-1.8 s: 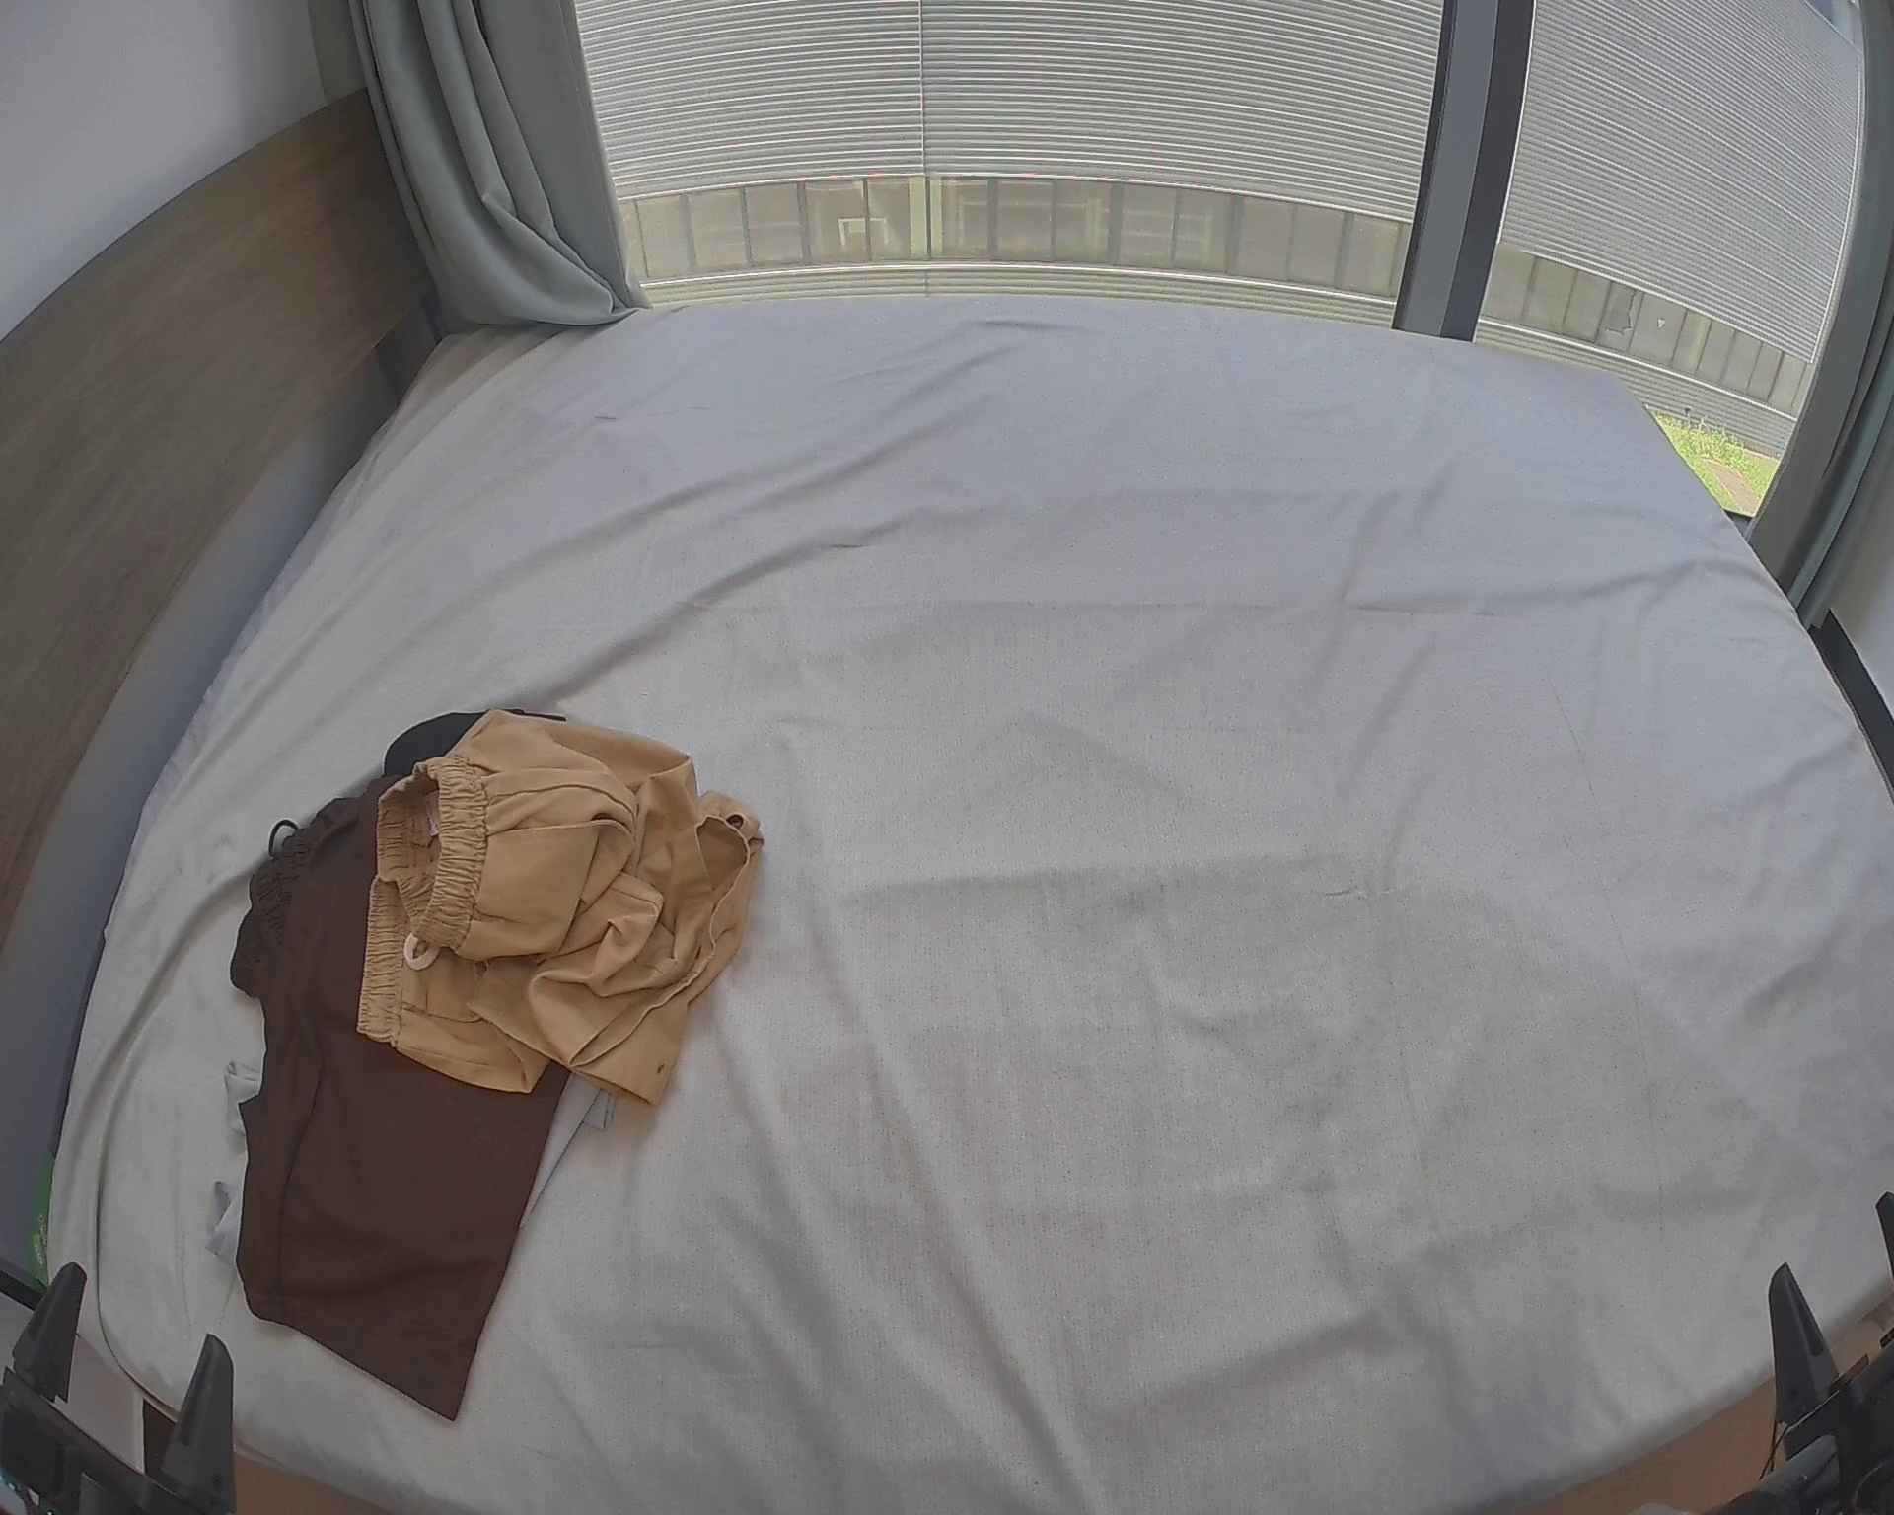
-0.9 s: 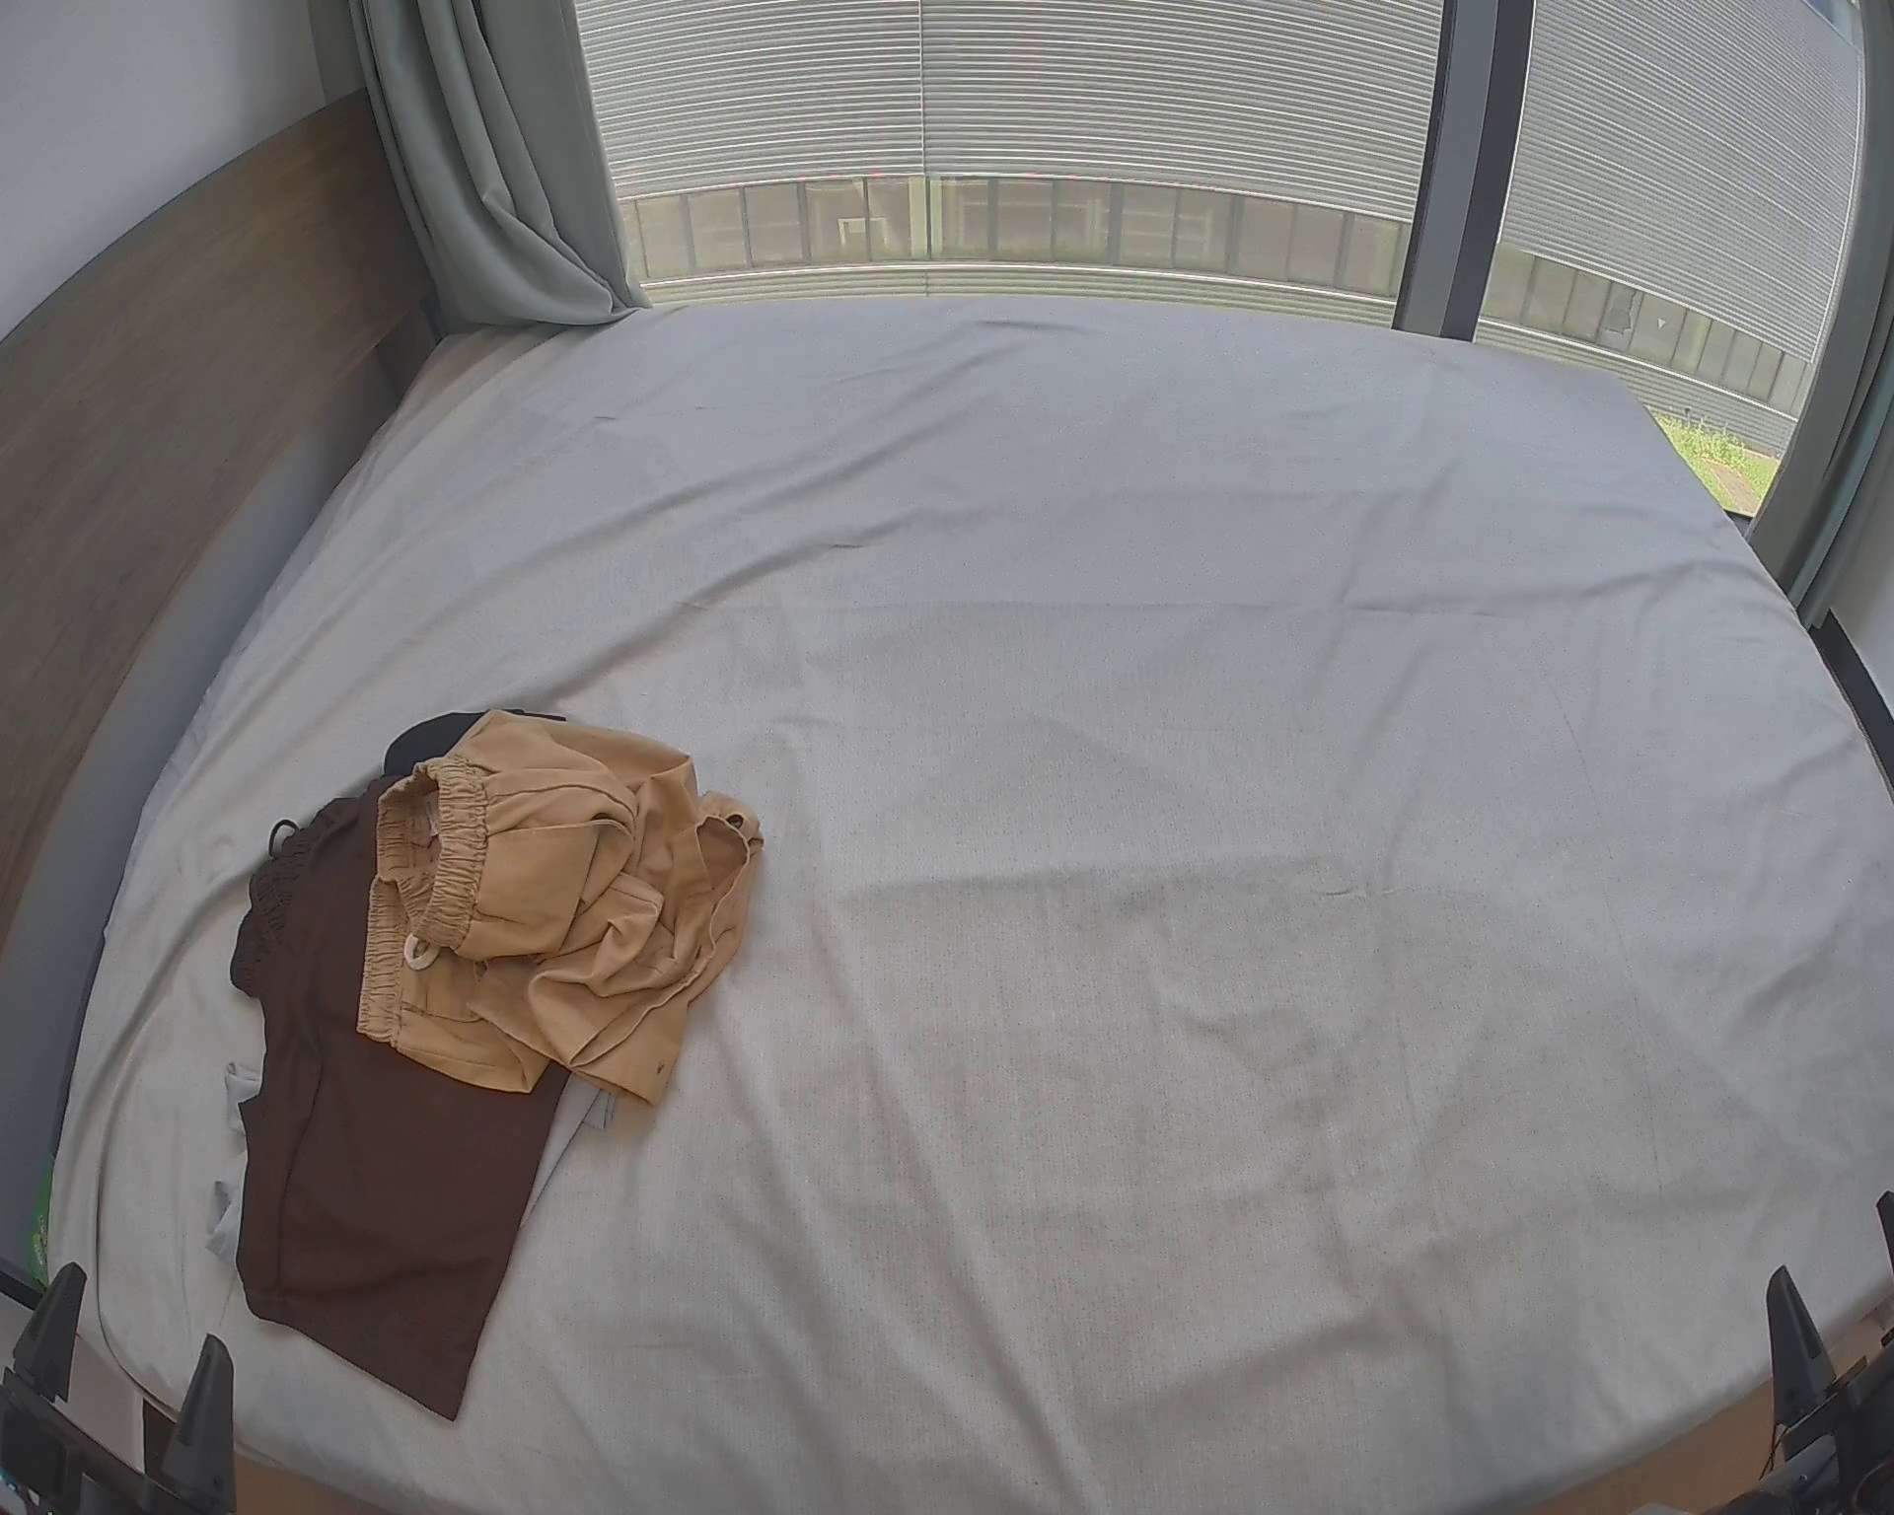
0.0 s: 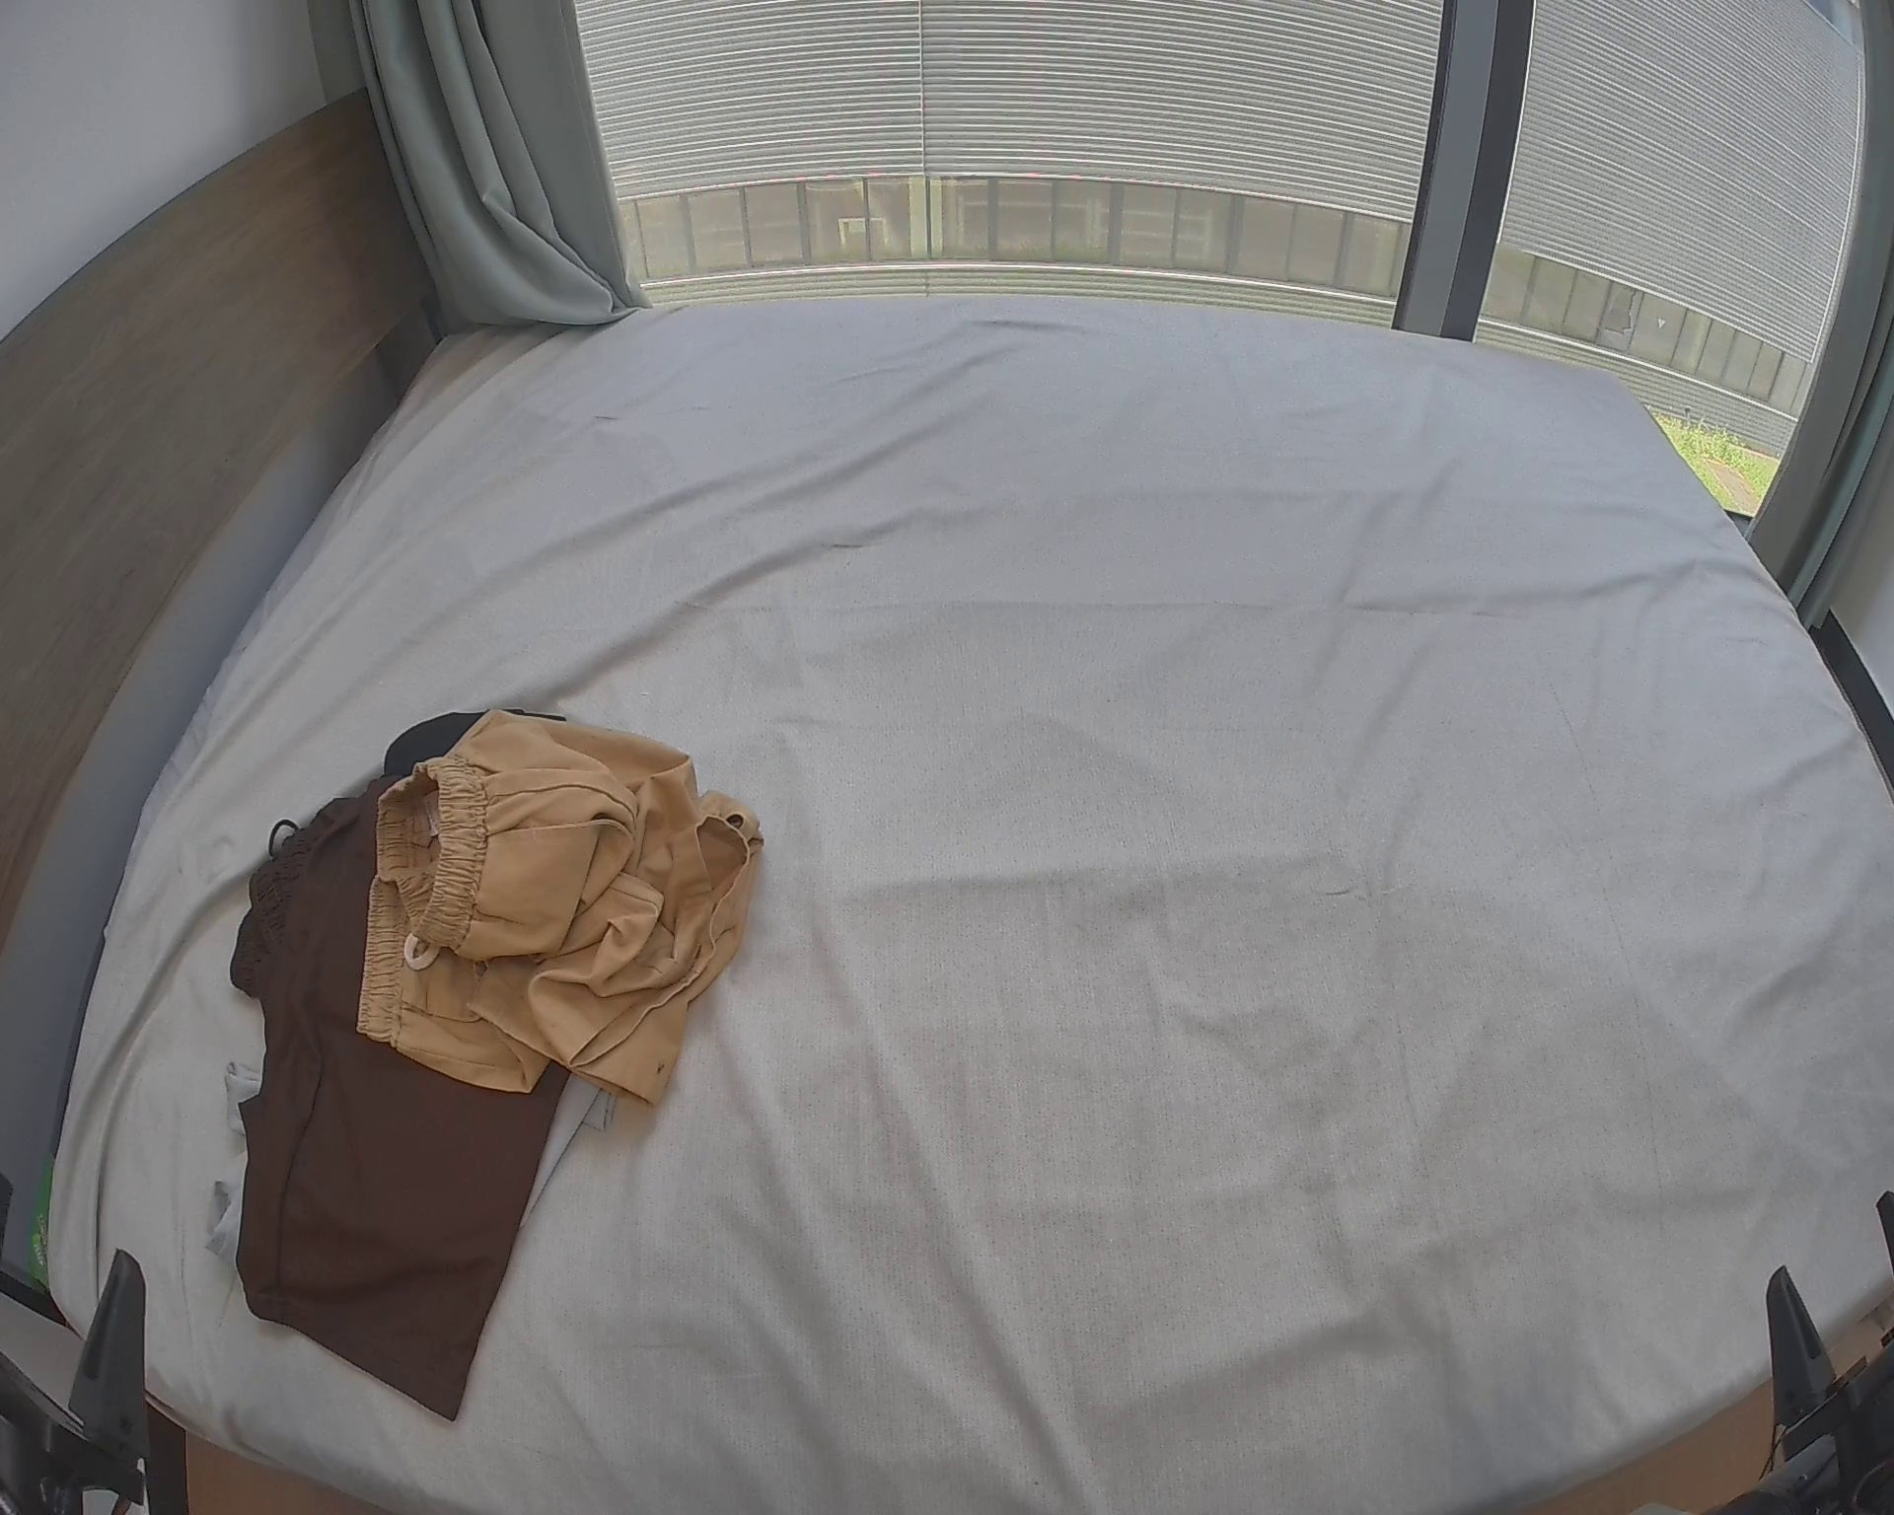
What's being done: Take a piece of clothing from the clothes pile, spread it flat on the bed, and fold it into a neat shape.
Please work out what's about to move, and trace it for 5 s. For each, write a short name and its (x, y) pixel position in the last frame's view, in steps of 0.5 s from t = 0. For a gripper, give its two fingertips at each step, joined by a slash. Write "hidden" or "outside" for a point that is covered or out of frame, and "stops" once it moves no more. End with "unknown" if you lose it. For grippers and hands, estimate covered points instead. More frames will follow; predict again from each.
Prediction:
robot's left gripper: (9, 1179)/(127, 1256) (71, 1185)/(174, 1254) (101, 1124)/(184, 1159) (151, 1029)/(228, 1015) (217, 982)/(296, 949) (247, 947)/(329, 906) (275, 900)/(353, 854) (319, 892)/(401, 839) (351, 872)/(434, 818) (381, 837)/(465, 782) (418, 828)/(503, 776)

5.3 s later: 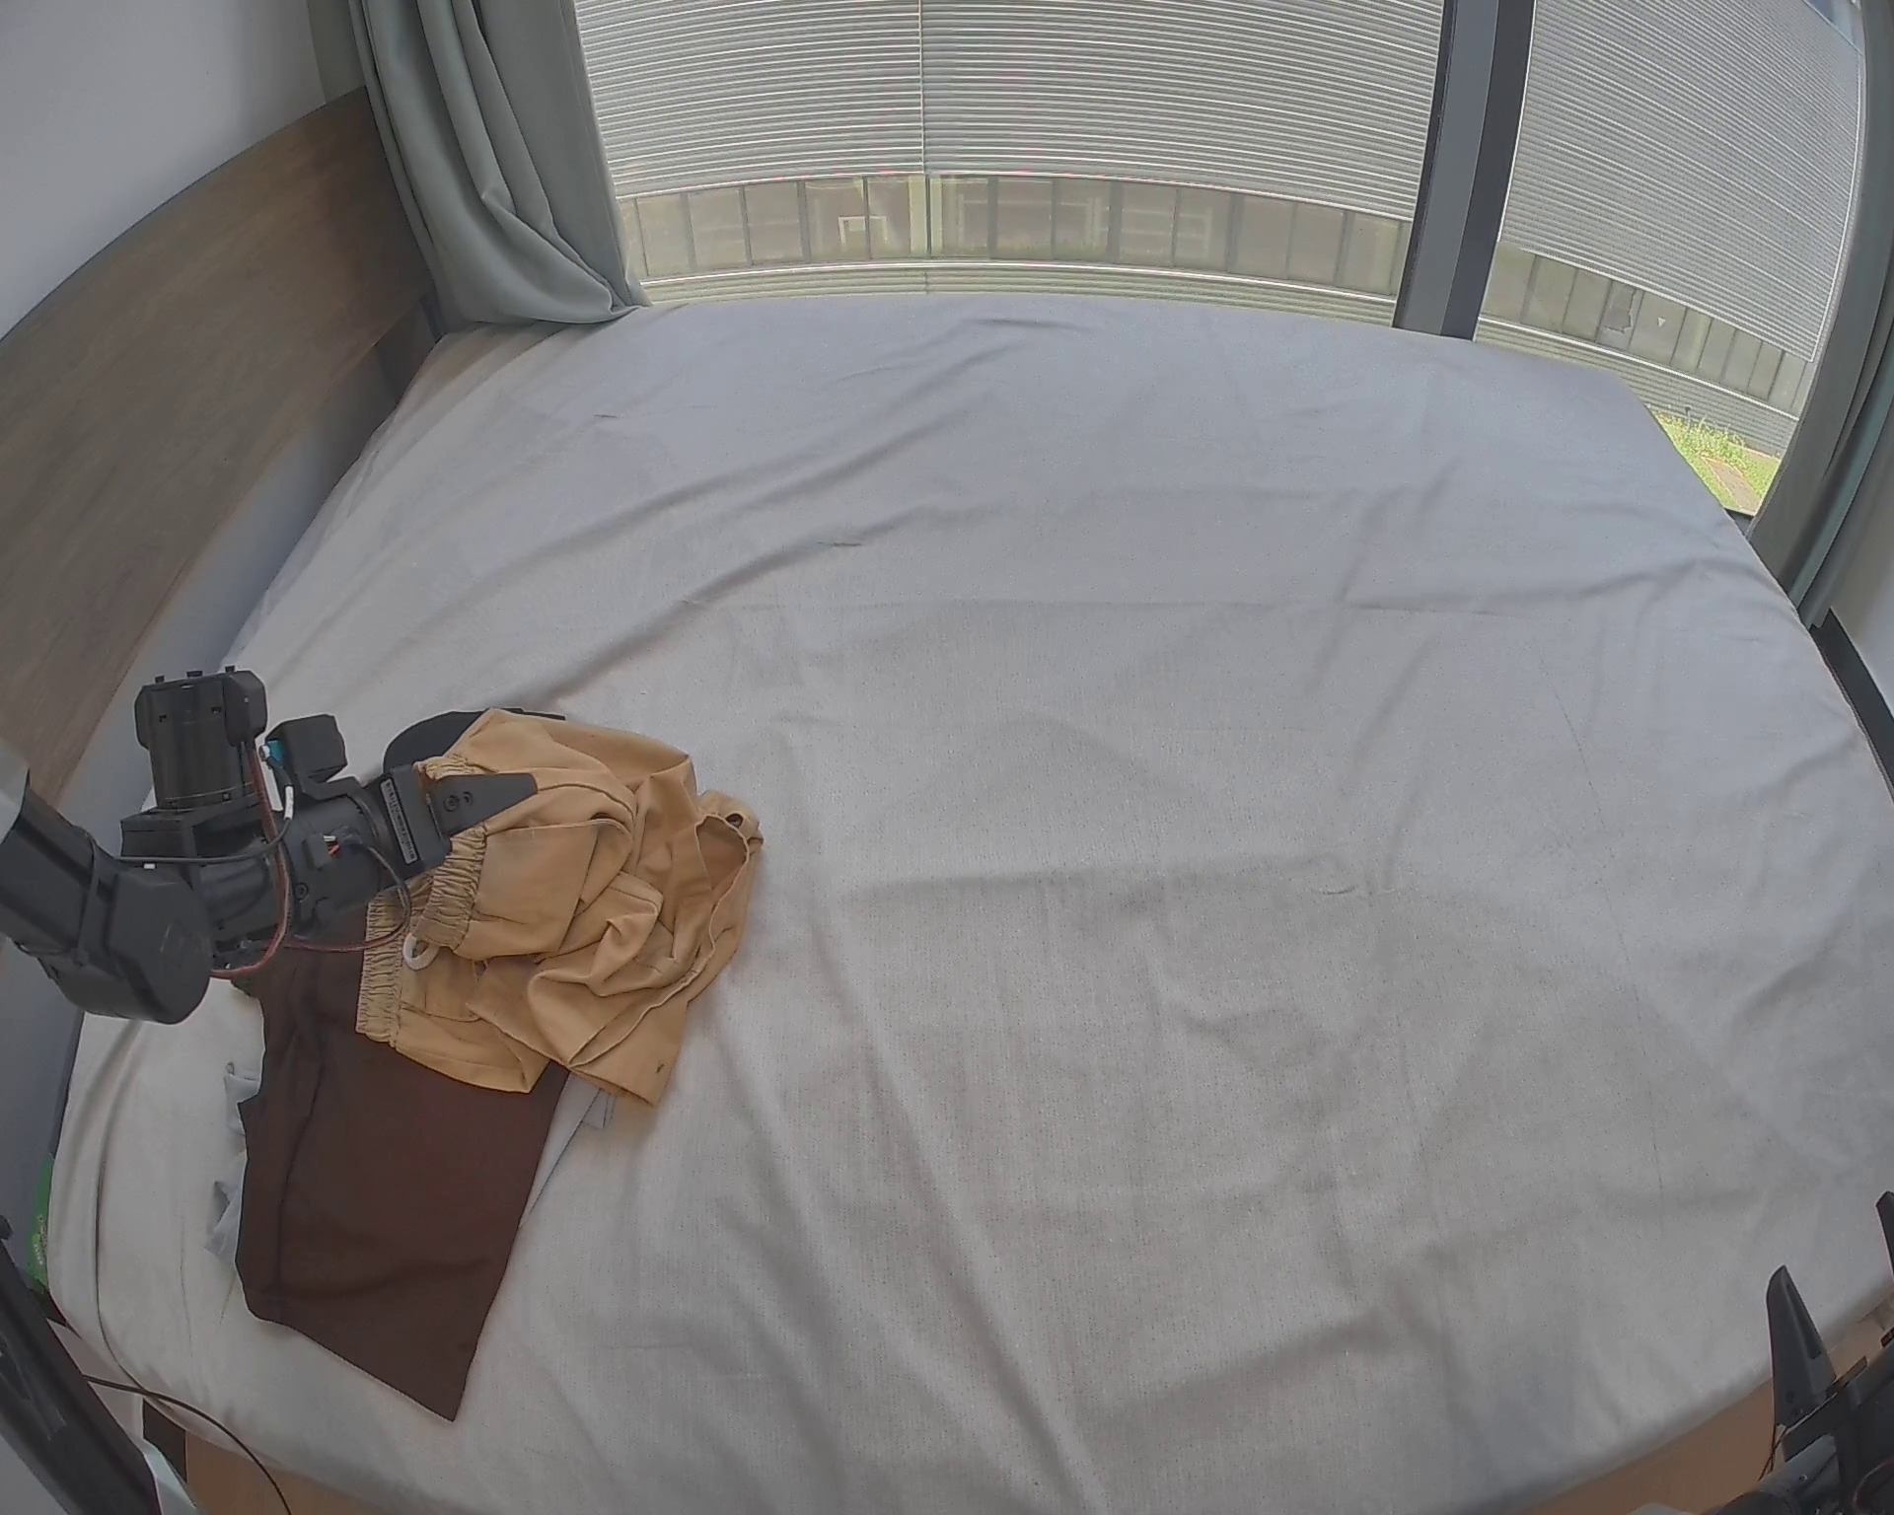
tan drawstring shorts: (553, 906) (553, 906) (556, 903) (558, 901) (562, 897) (572, 899) (604, 911) (642, 926) (679, 941) (743, 959) (834, 991)
robot's left gripper: (445, 835)/(533, 791) (484, 832)/(575, 792) (524, 824)/(543, 816) (520, 838)/(525, 835) (497, 849)/(502, 846) (481, 852)/(485, 850) (497, 919)/(501, 919) (575, 976)/(581, 978) (674, 1005)/(680, 1006) (782, 965)/(789, 964) (941, 888)/(949, 884)

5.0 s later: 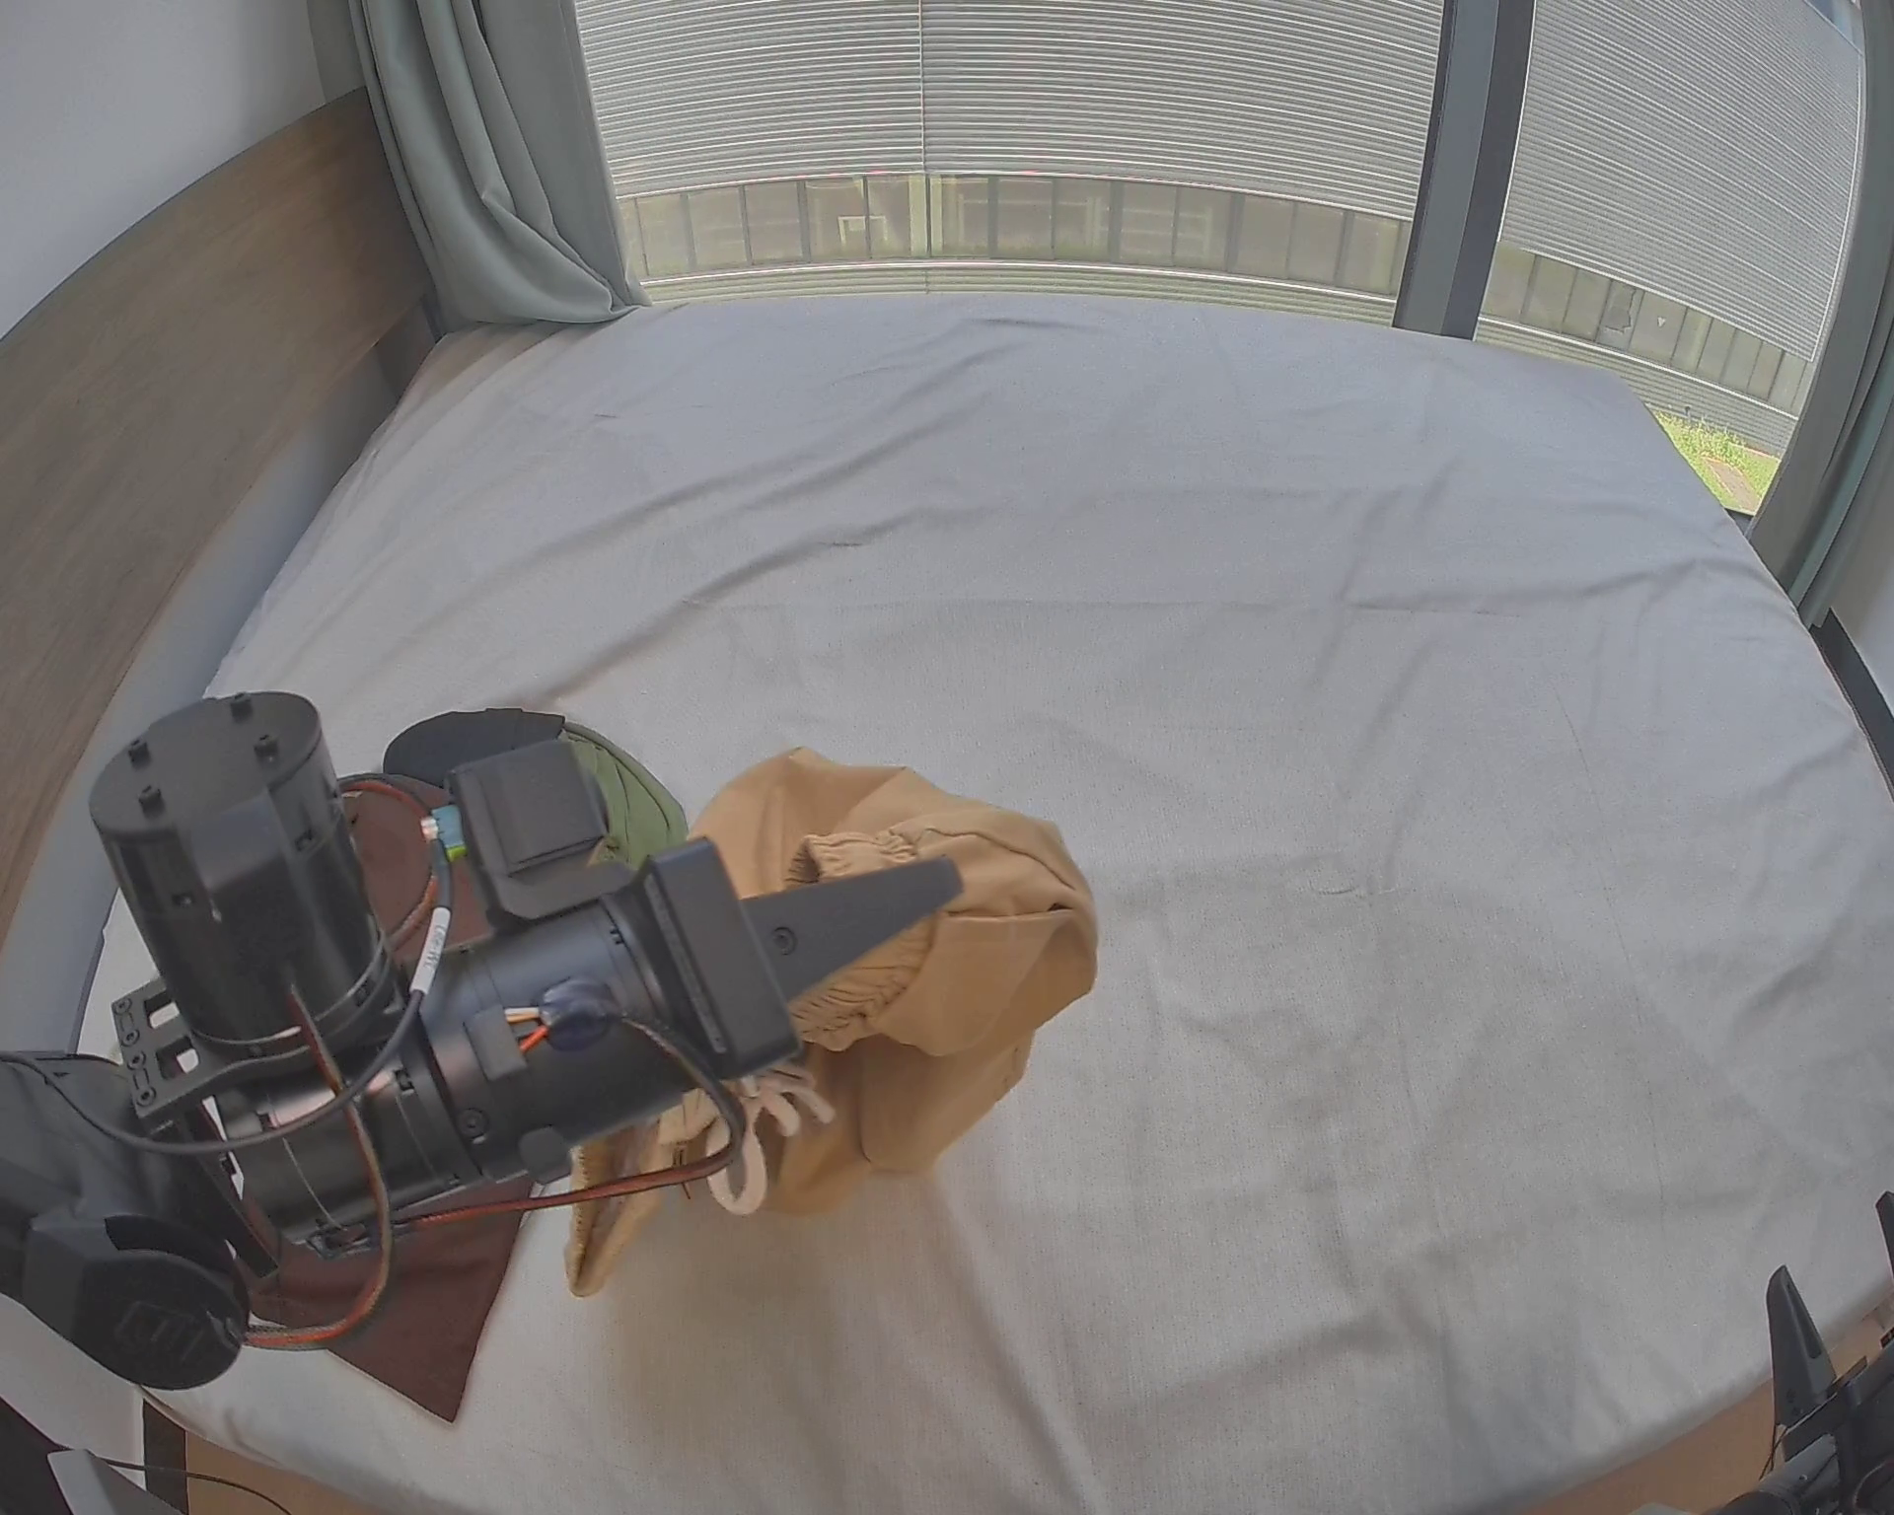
tan drawstring shorts: (834, 991) (962, 1033) (1077, 1064) (1231, 1063) (1239, 997) (1042, 1071) (997, 1104) (970, 1126) (952, 1134) (935, 1139) (935, 1142)
robot's left gripper: (941, 888)/(949, 884) (1152, 892)/(1162, 888) (1342, 887)/(1352, 882) (1531, 619)/(1541, 608) (1297, 540)/(1303, 526) (979, 808)/(984, 802) (835, 875)/(839, 870) (746, 912)/(750, 910) (687, 957)/(691, 955) (642, 944)/(646, 942) (638, 957)/(643, 956)

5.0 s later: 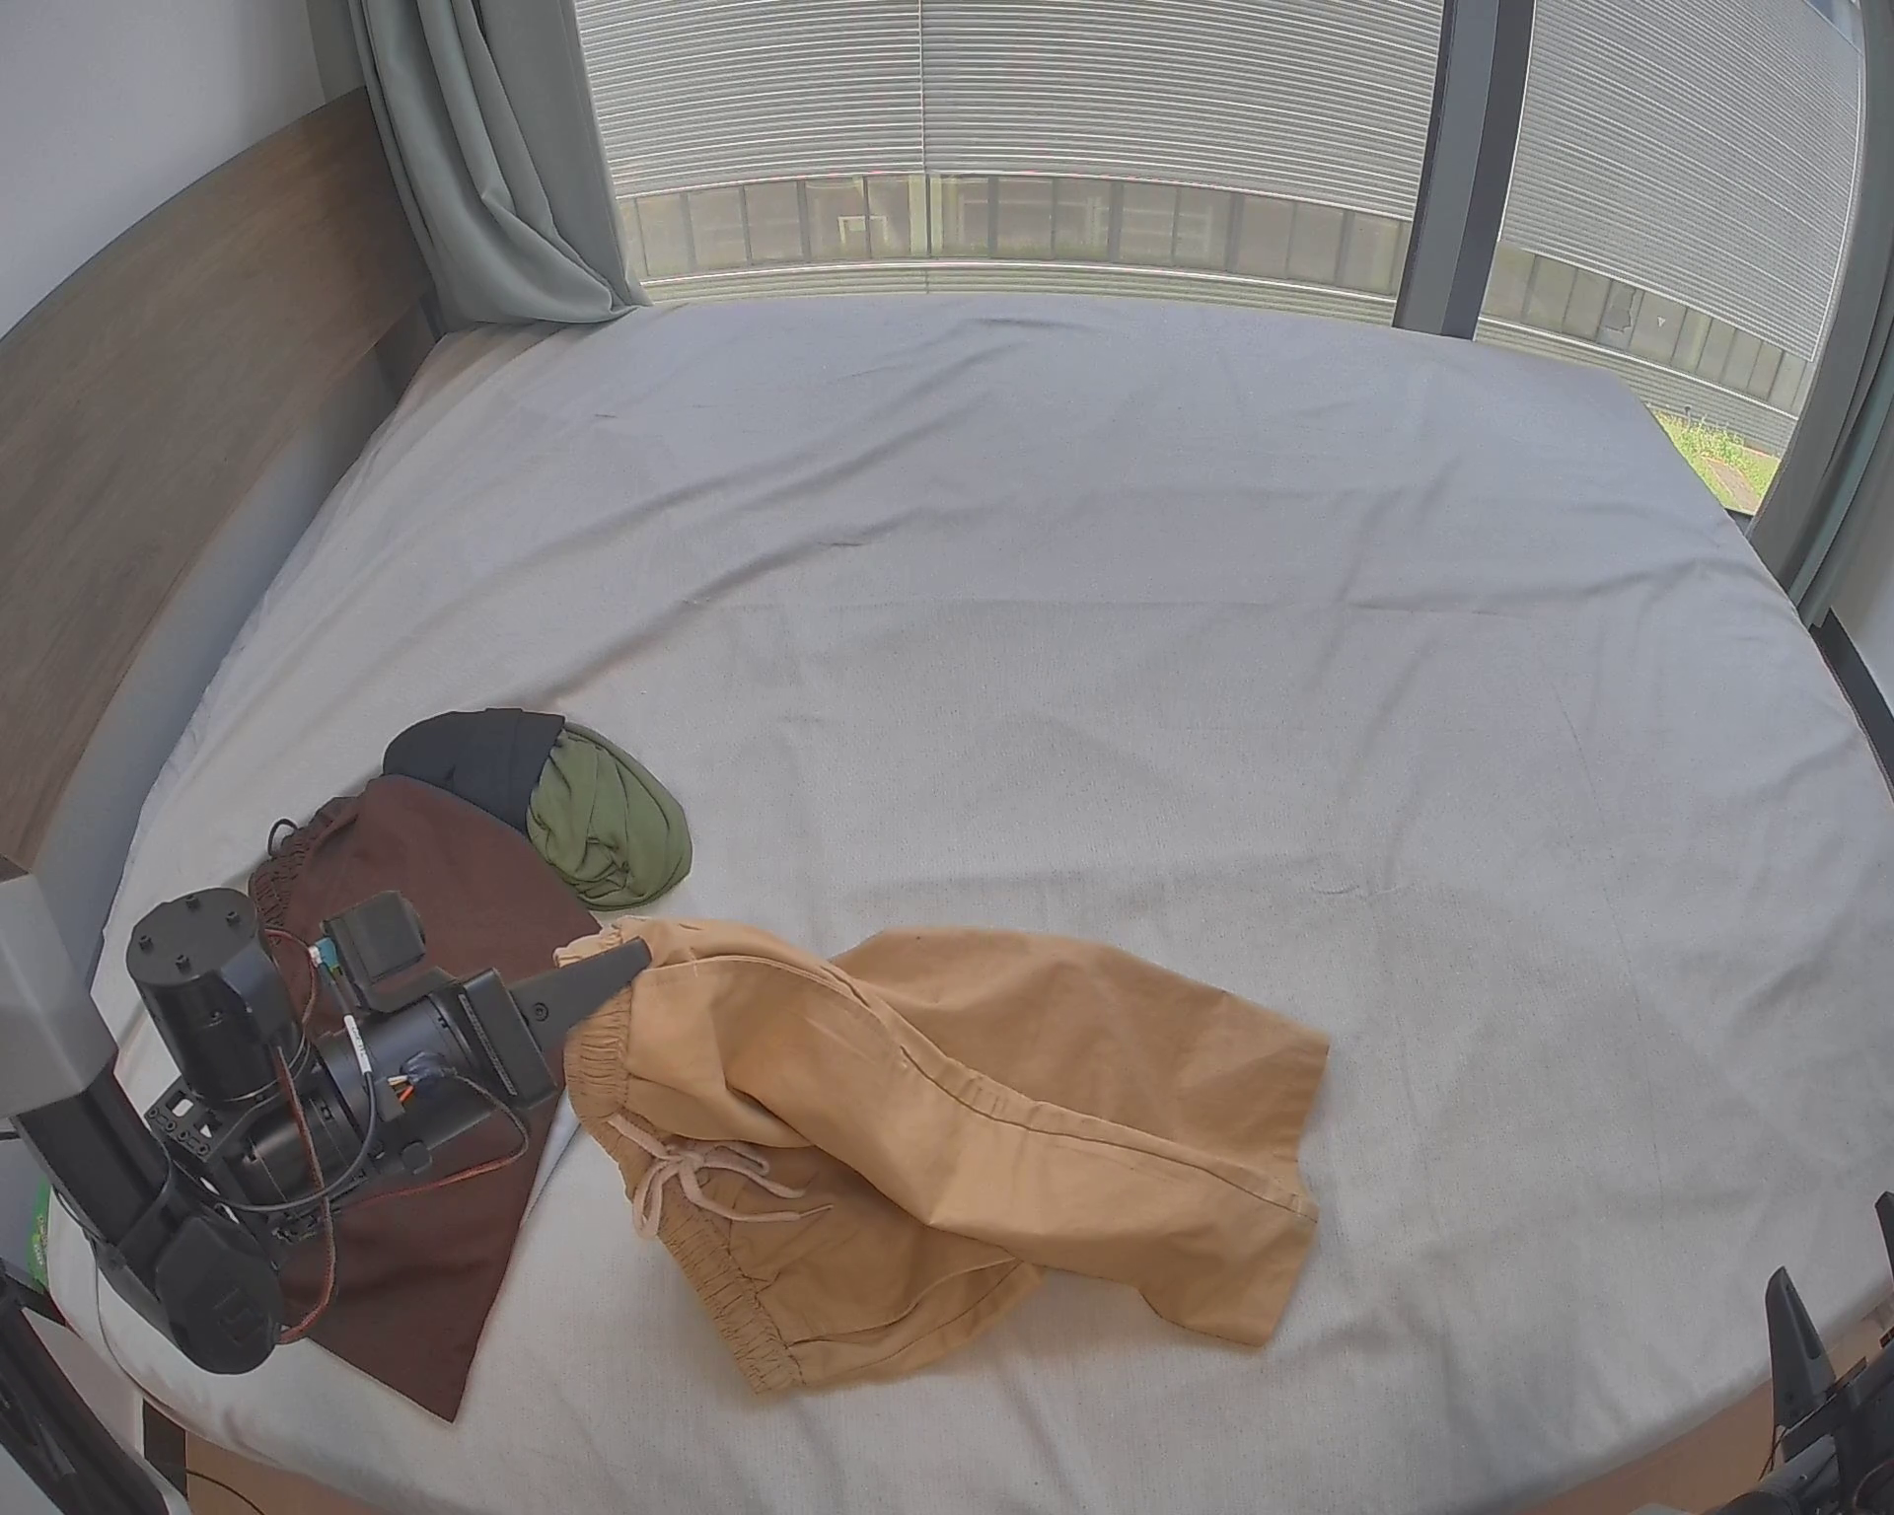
robot's left gripper: (638, 957)/(643, 956) (636, 956)/(641, 955) (634, 945)/(638, 944) (627, 936)/(631, 935) (628, 939)/(633, 938) (620, 939)/(624, 939) (615, 938)/(620, 938) (599, 944)/(603, 944) (594, 952)/(598, 953) stops
robot's right gripper: (1781, 1271)/(1883, 1197) (1784, 1267)/(1887, 1189) (1886, 1134)/outside (1826, 1086)/outside (1721, 1084)/(1806, 1016) (1626, 1063)/(1715, 983) (1537, 1016)/(1612, 955) (1457, 1065)/(1535, 1018) (1404, 1106)/(1482, 1082) (1355, 1130)/(1436, 1118) (1294, 1171)/(1379, 1162)

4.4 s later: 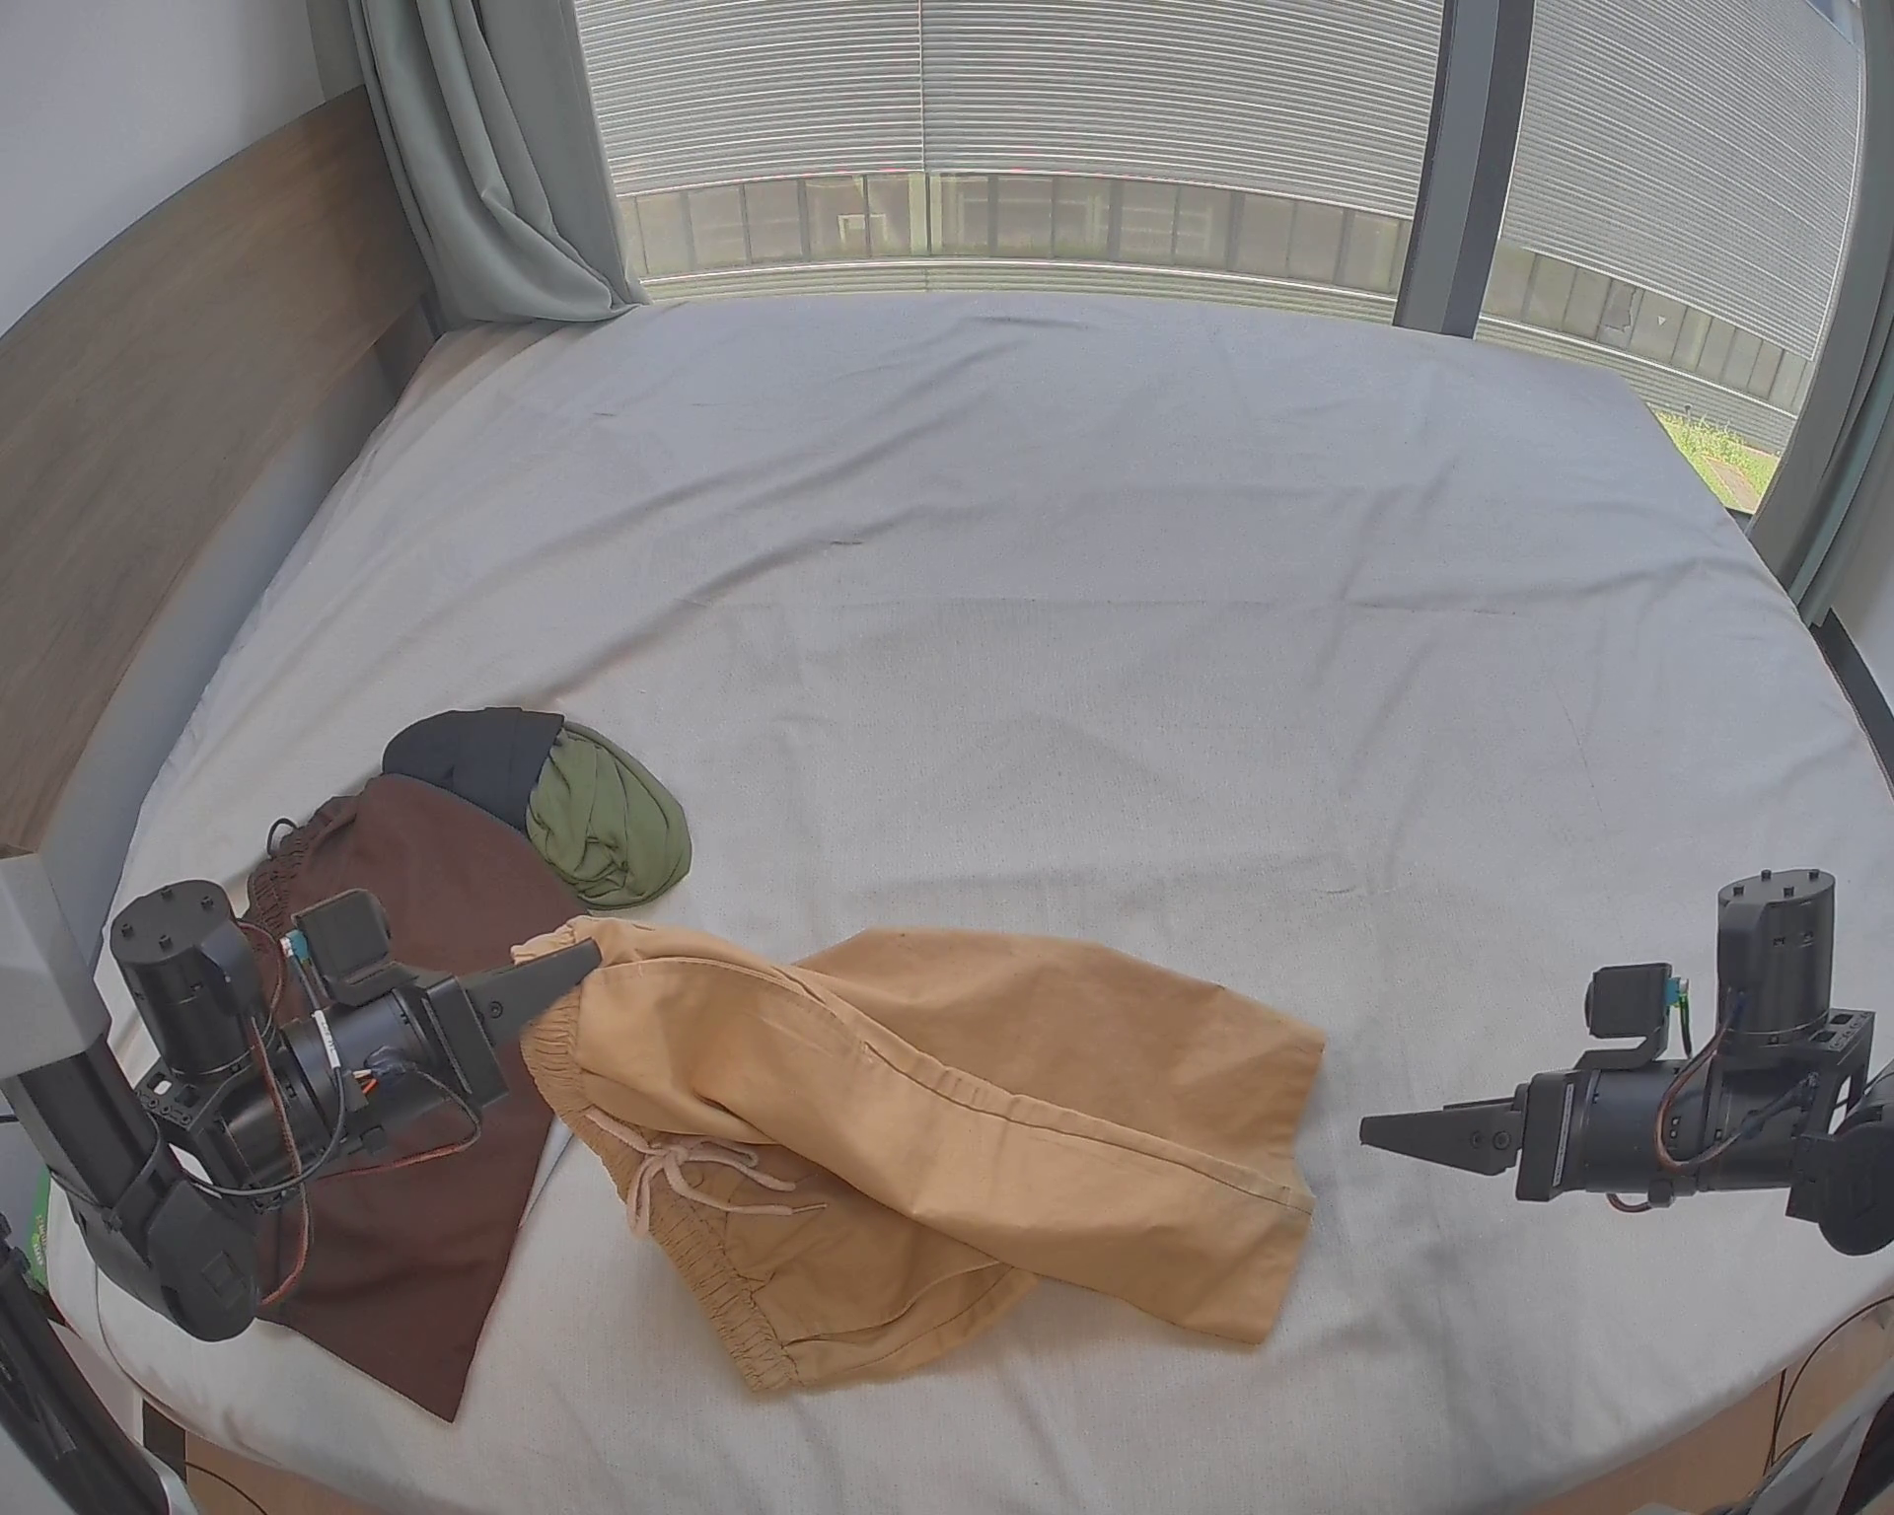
robot's right gripper: (1365, 1124)/(1446, 1108) (1307, 1162)/(1391, 1155) (1263, 1196)/(1349, 1190) (1235, 1206)/(1319, 1203) (1206, 1190)/(1285, 1194) (1202, 1175)/(1278, 1178) (1197, 1154)/(1263, 1158) (1272, 1109)/(1275, 1110) (1306, 1081)/(1313, 1083) (1209, 1125)/(1264, 1130) (1162, 1144)/(1227, 1146)

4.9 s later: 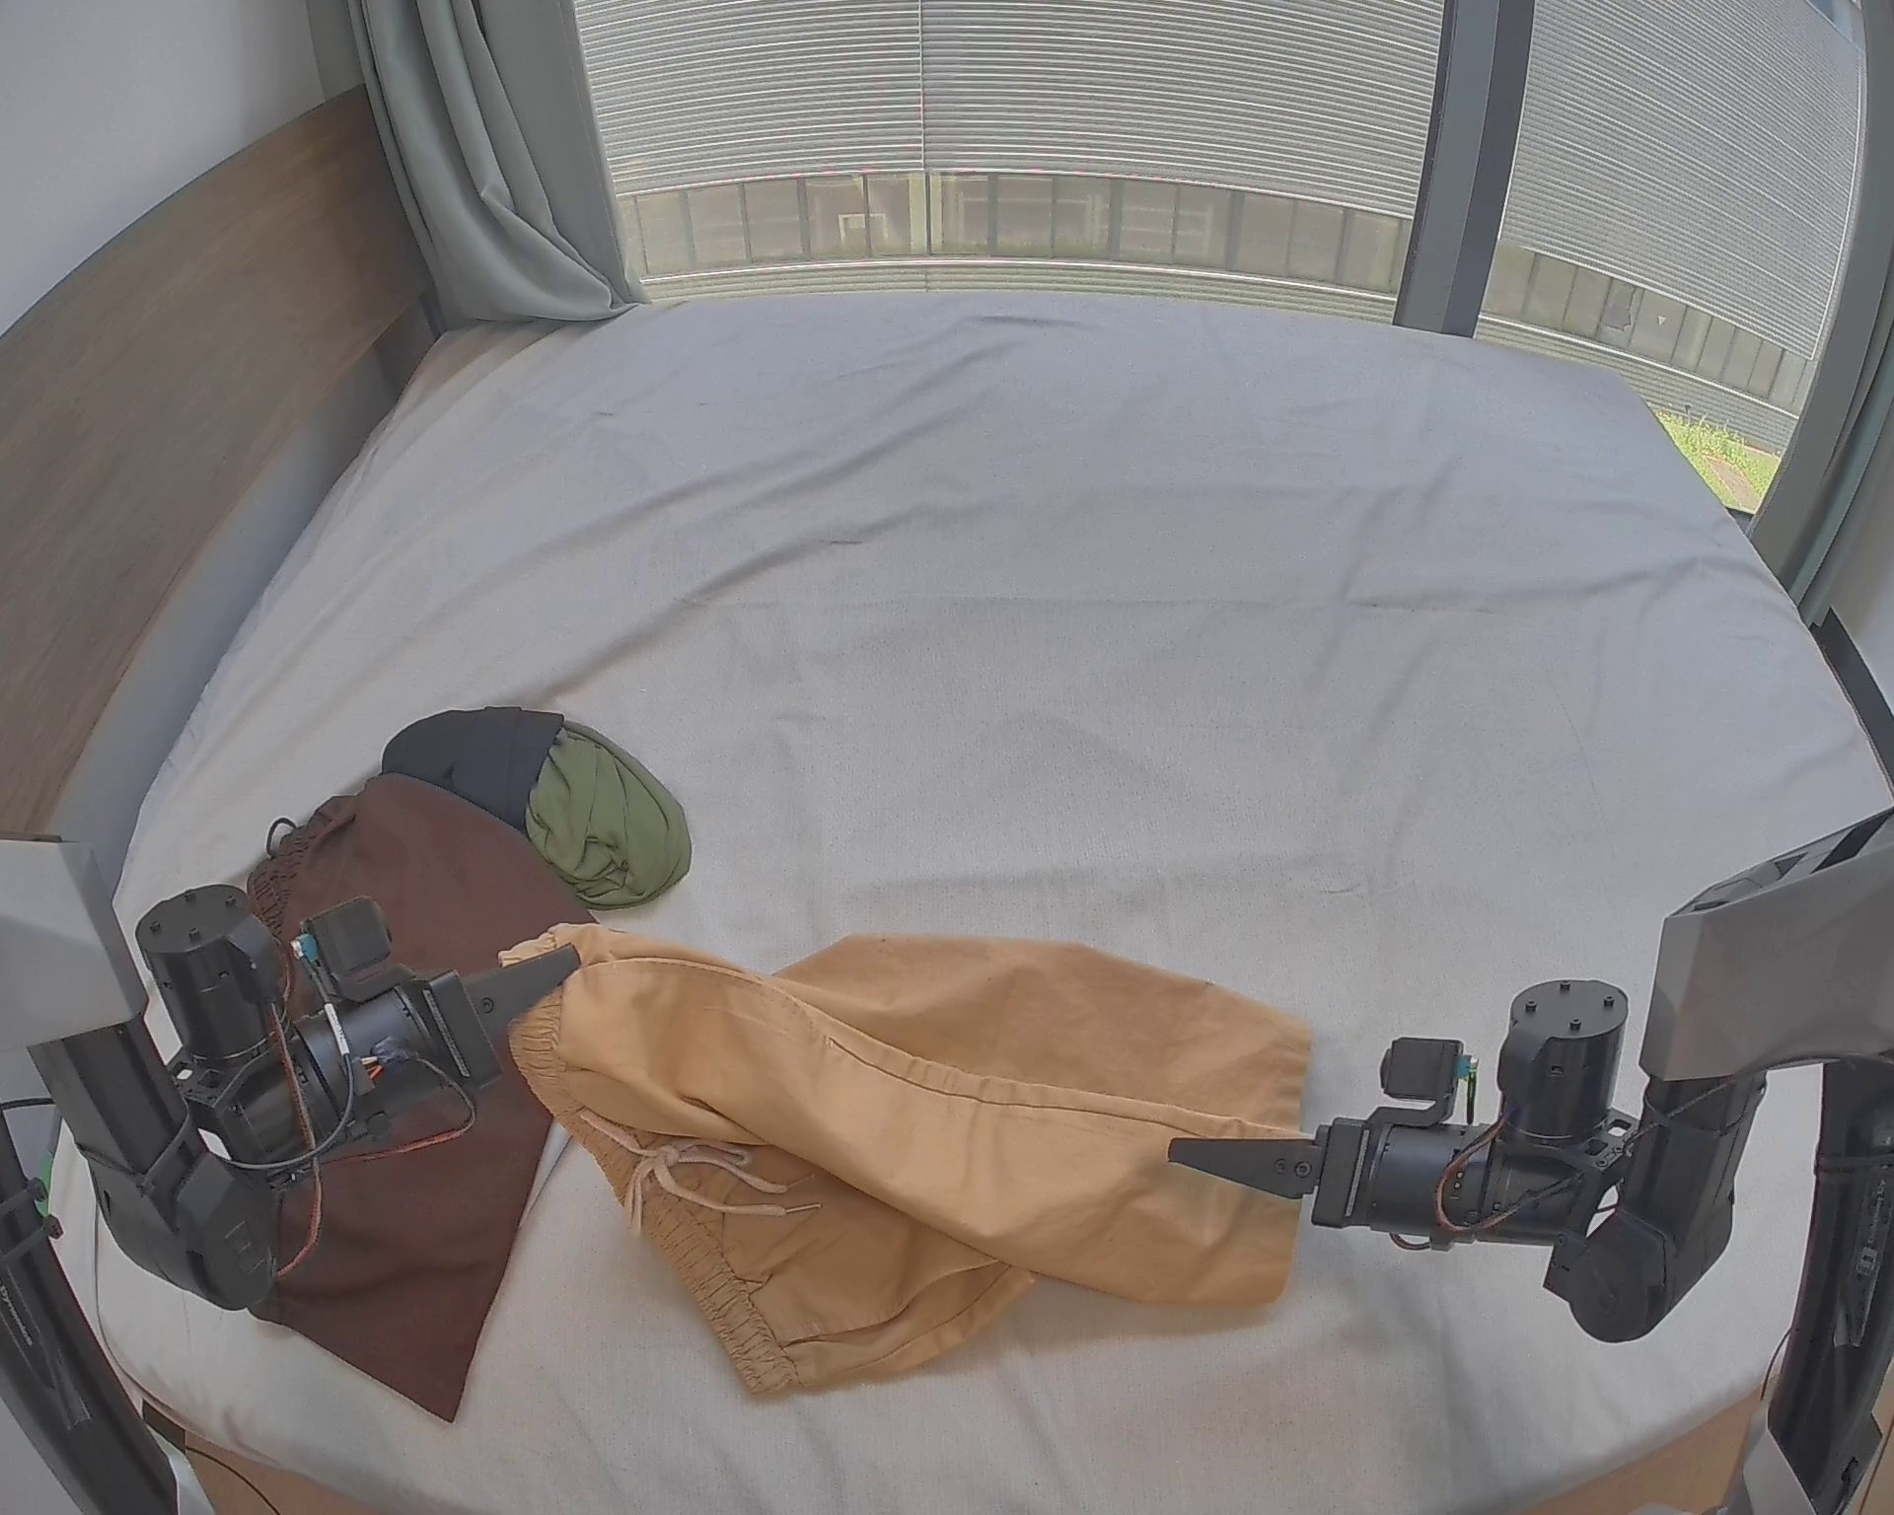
tan drawstring shorts: (914, 1133) (914, 1125) (914, 1117) (914, 1110) (913, 1080) (914, 1051) (925, 1027) (935, 1004) (940, 983) (947, 961) (954, 938)
robot's left gripper: (570, 960)/(574, 959) (571, 961)/(575, 960) (572, 960)/(576, 960) (583, 901)/(587, 901) (588, 840)/(592, 840) (592, 809)/(597, 810) (588, 752)/(593, 753) (579, 727)/(585, 729) (573, 707)/(578, 709) (570, 694)/(575, 696) (558, 688)/(562, 690)
robot's right gripper: (1174, 1144)/(1235, 1146) (1152, 1140)/(1214, 1146) (1193, 1124)/(1197, 1124) (1217, 1047)/(1220, 1047) (1245, 960)/(1247, 960) (1256, 923)/(1259, 923) (1277, 885)/(1279, 885) (1294, 846)/(1295, 847) (1308, 805)/(1309, 806) (1343, 736)/(1344, 737) (1382, 707)/(1384, 709)

